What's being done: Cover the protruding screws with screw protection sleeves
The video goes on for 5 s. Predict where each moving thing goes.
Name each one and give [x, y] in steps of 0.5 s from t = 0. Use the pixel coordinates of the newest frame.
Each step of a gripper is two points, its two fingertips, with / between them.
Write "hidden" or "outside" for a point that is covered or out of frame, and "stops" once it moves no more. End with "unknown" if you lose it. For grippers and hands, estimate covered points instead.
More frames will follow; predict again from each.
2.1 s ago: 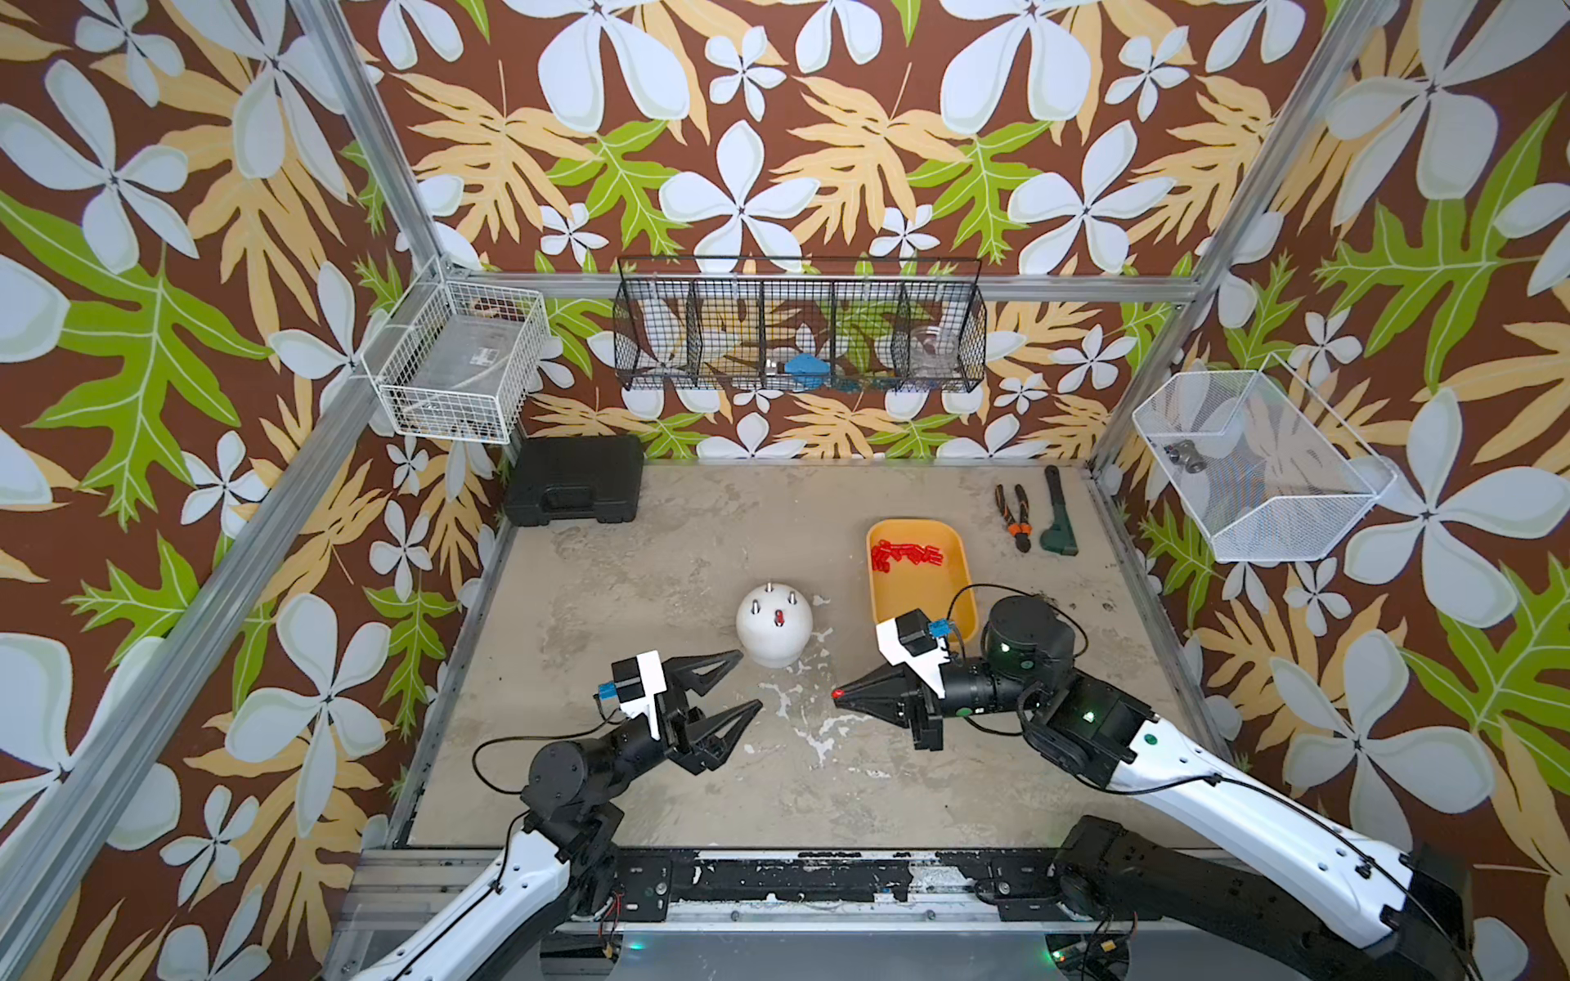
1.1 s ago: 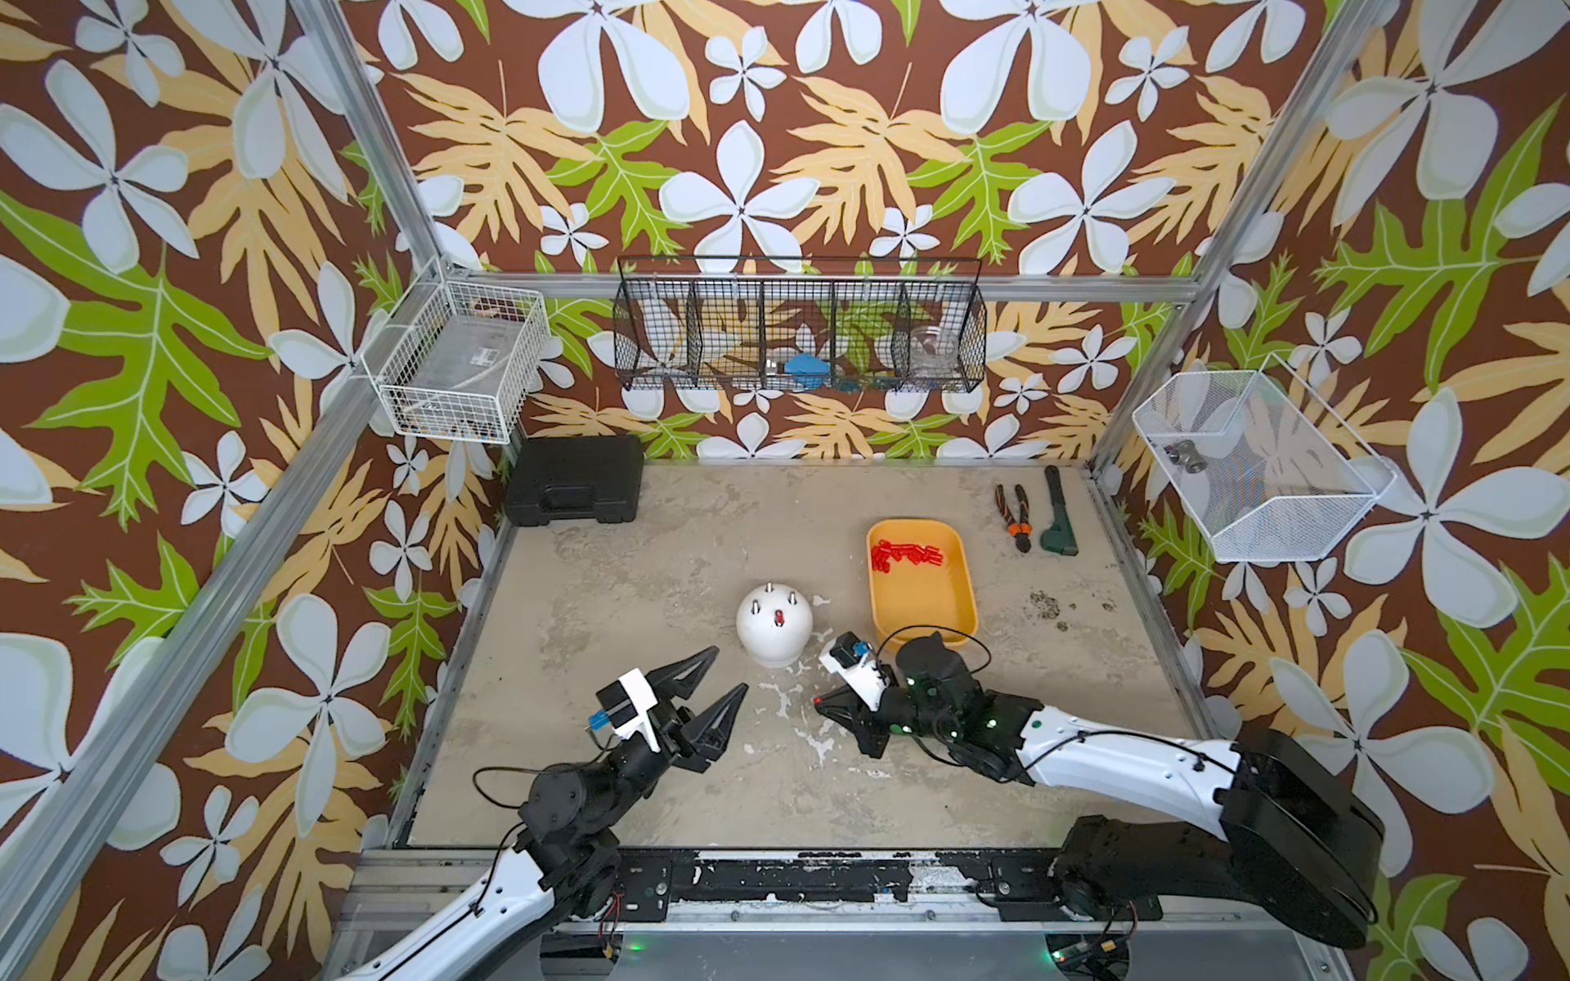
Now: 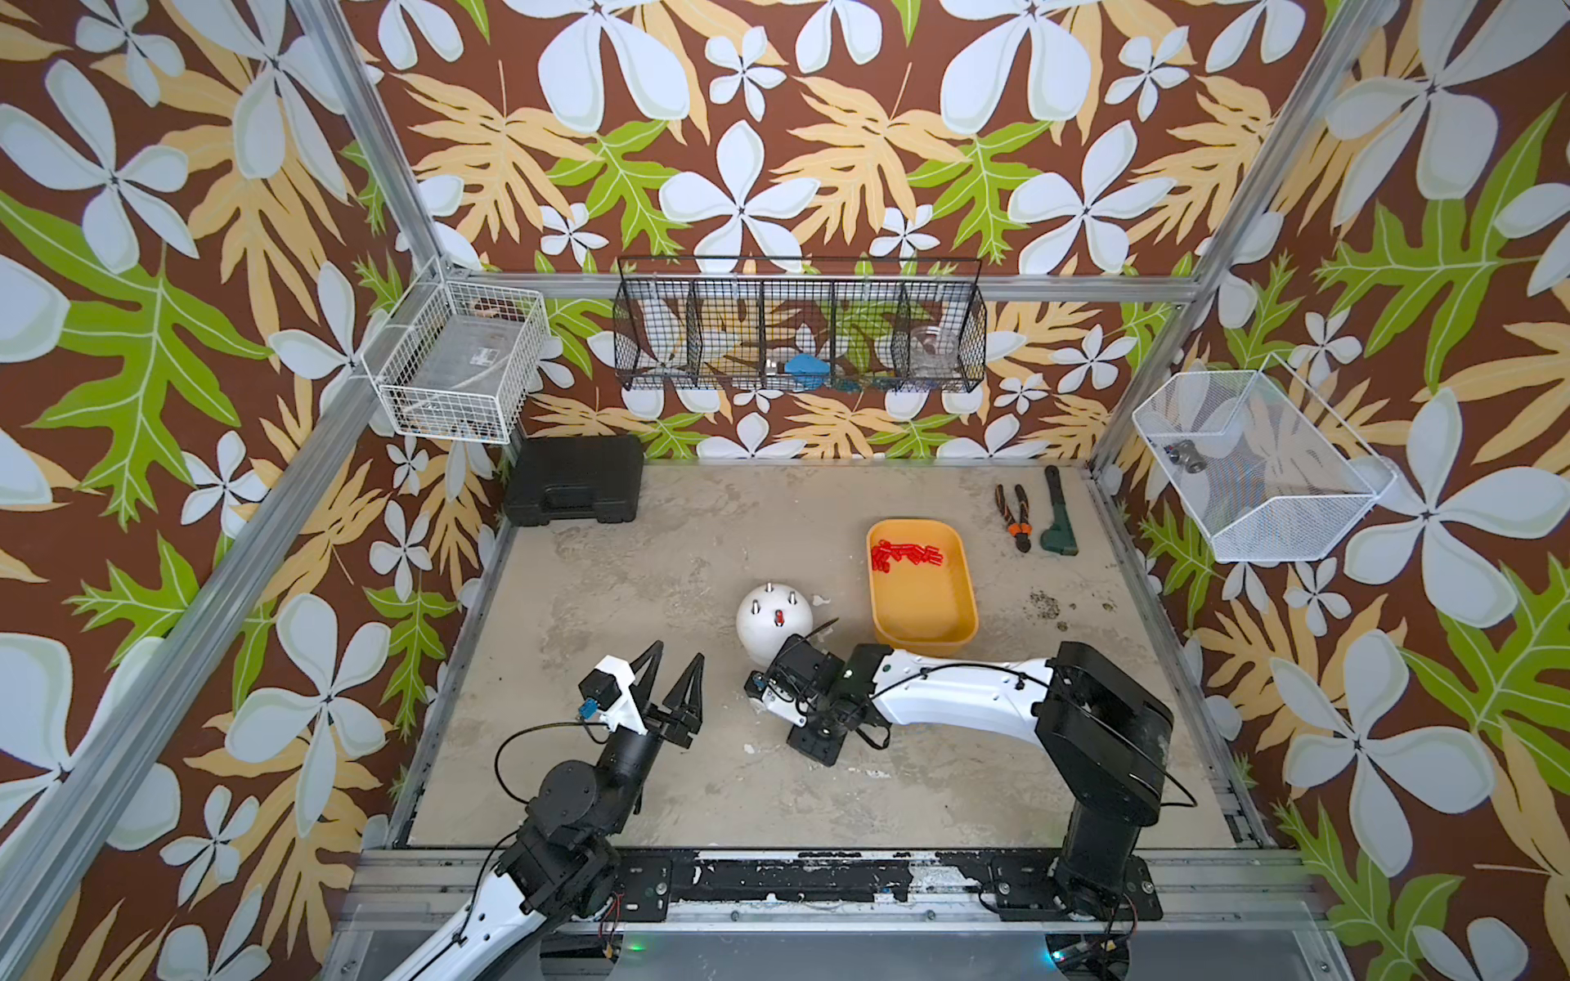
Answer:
red screw sleeve: hidden hidden hidden hidden hidden [795, 623] [805, 586] [807, 578] [809, 587] [801, 589] [792, 590]
robot's right gripper: [804, 748]/[815, 722] [798, 750]/[809, 728] [800, 751]/[807, 737] [801, 744]/[804, 738] [802, 739]/[803, 737] [780, 631]/[781, 630] [805, 567]/[806, 567] [806, 561]/[807, 561] [809, 573]/[809, 573] [803, 573]/[803, 572] [790, 577]/[790, 577]

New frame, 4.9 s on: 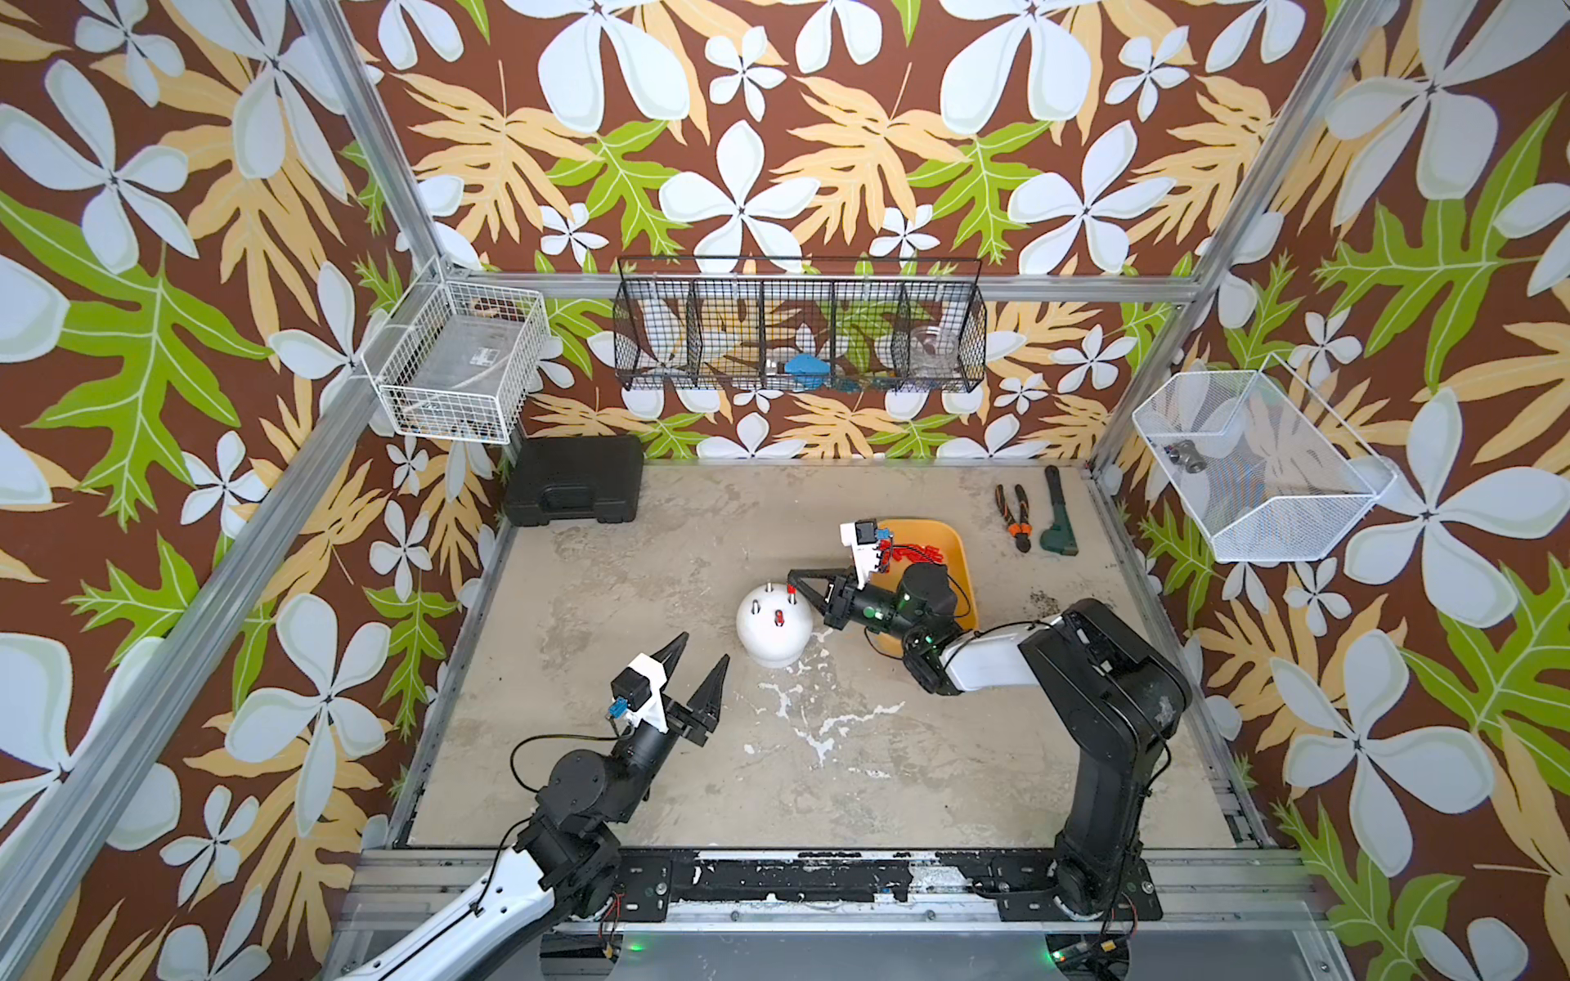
red screw sleeve: [792, 589] [792, 593] [794, 598] [797, 598] [803, 605] [812, 652] [807, 672] stops
robot's left gripper: [689, 636]/[728, 657] [690, 635]/[728, 657] [691, 636]/[729, 658] [692, 636]/[730, 658] [742, 649]/[776, 681] [776, 655]/[806, 692] [794, 647]/[820, 679] [800, 650]/[823, 677] [803, 652]/[818, 670] stops
robot's right gripper: [790, 576]/[791, 576] [791, 579]/[791, 579] [792, 583]/[793, 583] [794, 588]/[795, 587] [803, 589]/[804, 588] [807, 640]/[807, 639] [804, 658]/[804, 657] stops

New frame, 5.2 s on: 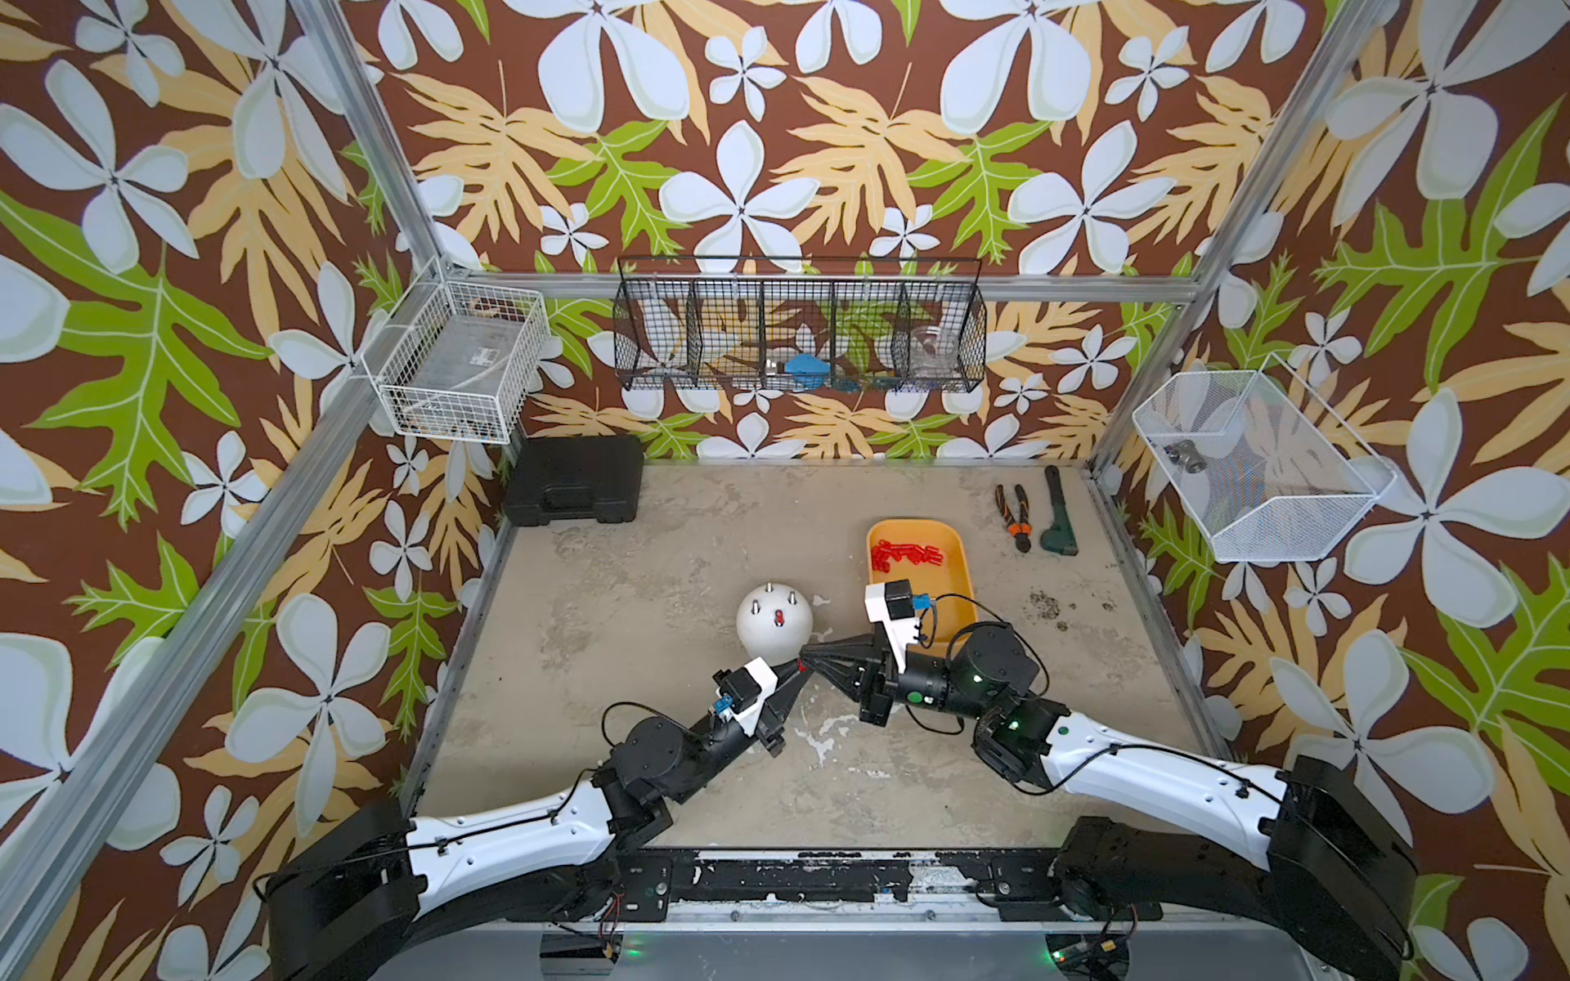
red screw sleeve: [805, 670] [802, 670] [811, 618] [804, 594] [806, 577] [805, 584] [799, 588] [795, 589] [795, 593] stops
robot's left gripper: [808, 656]/[815, 664] [790, 645]/[820, 679] [725, 652]/[764, 682] [714, 653]/[750, 677] stops
robot's right gripper: [802, 655]/[802, 654] [802, 654]/[802, 653] [815, 594]/[815, 594] [805, 575]/[805, 576] [807, 561]/[807, 561] [806, 568]/[806, 568] [799, 572]/[799, 572] [794, 575]/[794, 575] [792, 578]/[792, 578] stops

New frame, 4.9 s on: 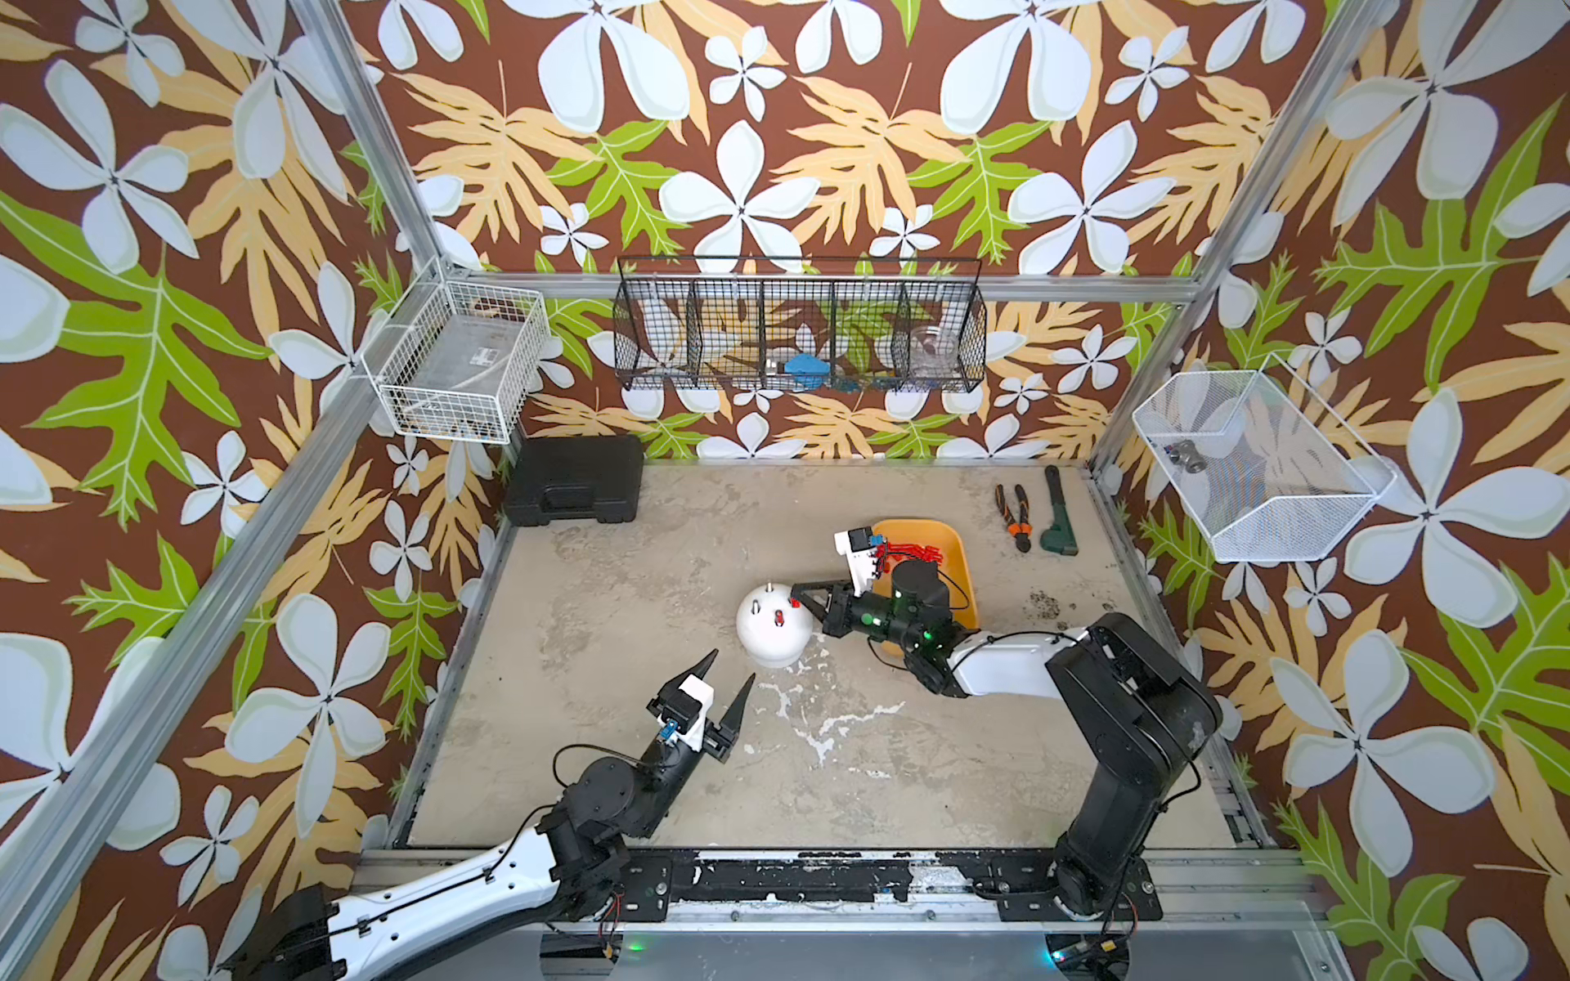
robot's right gripper: [794, 589]/[795, 589] [797, 578]/[798, 577] [793, 573]/[794, 573] [794, 576]/[795, 575] [794, 580]/[794, 580] [799, 585]/[800, 584] [802, 589]/[803, 589] [810, 602]/[811, 601] [816, 608]/[817, 608] stops

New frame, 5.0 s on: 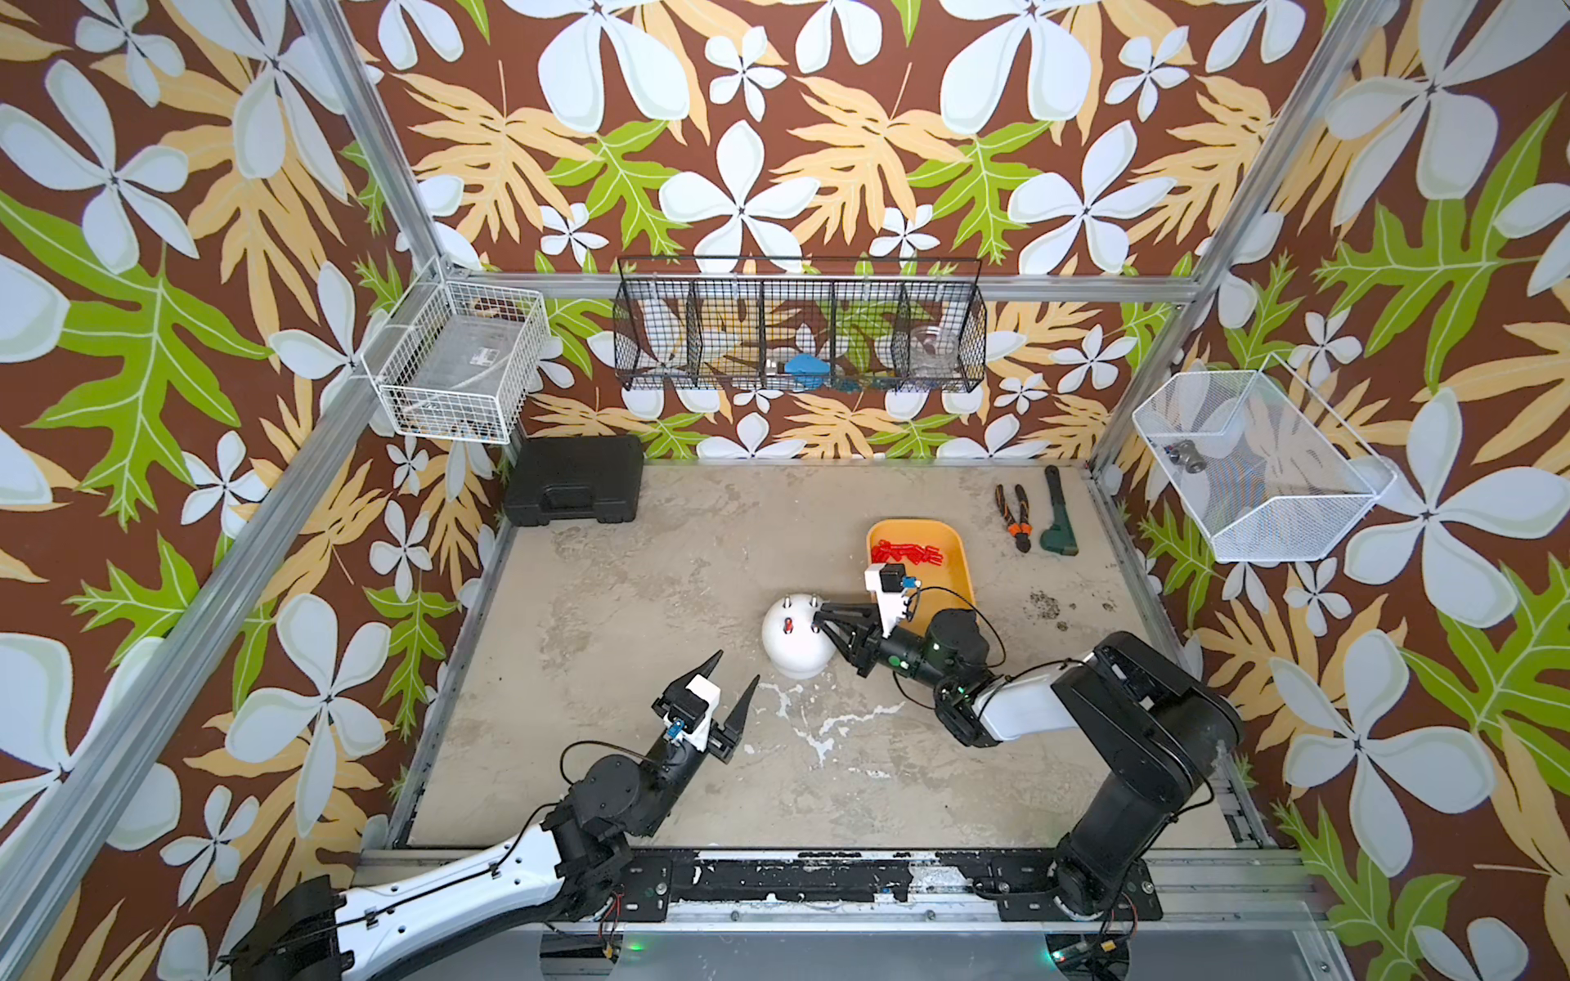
robot's left gripper: [724, 654]/[758, 677] [726, 655]/[760, 679] [728, 656]/[763, 680] [743, 663]/[776, 685] [763, 656]/[810, 684] [724, 626]/[775, 637] [694, 604]/[747, 604] [681, 623]/[734, 627] stops
robot's right gripper: [816, 616]/[823, 609] [810, 583]/[832, 574] [815, 612]/[837, 614] [814, 618]/[835, 621] [818, 604]/[839, 606] [816, 601]/[836, 604] [820, 558]/[841, 557] [814, 566]/[835, 561] [805, 571]/[825, 562] [801, 576]/[808, 572] [810, 584]/[813, 583]

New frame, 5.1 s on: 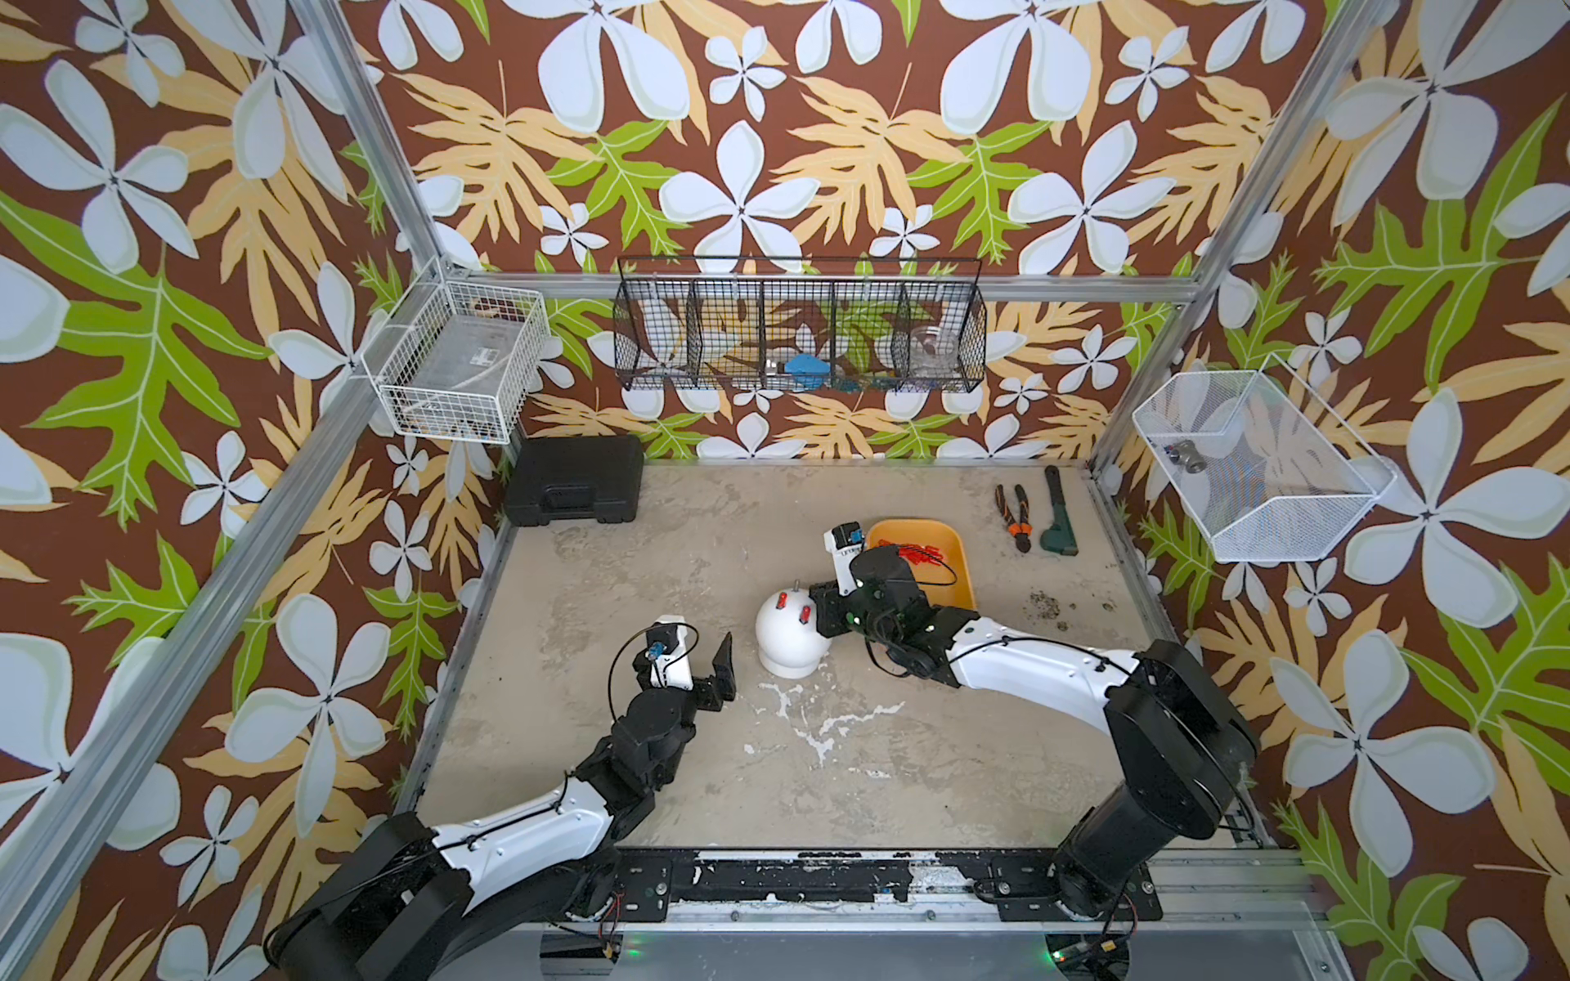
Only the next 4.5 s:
robot's left gripper: [674, 631]/[727, 635] [651, 633]/[705, 629] [647, 637]/[701, 632] [652, 632]/[706, 628] [701, 586]/[754, 595] [749, 589]/[795, 609] [743, 597]/[789, 617] [741, 603]/[787, 622] stops
robot's right gripper: [813, 588]/[815, 587] [826, 570]/[829, 570] [819, 584]/[822, 584] [776, 547]/[840, 554] [911, 497]/[930, 499] [882, 533]/[894, 534] [885, 556]/[895, 557] [882, 560]/[889, 560] [884, 564]/[887, 565] [895, 544]/[898, 544]

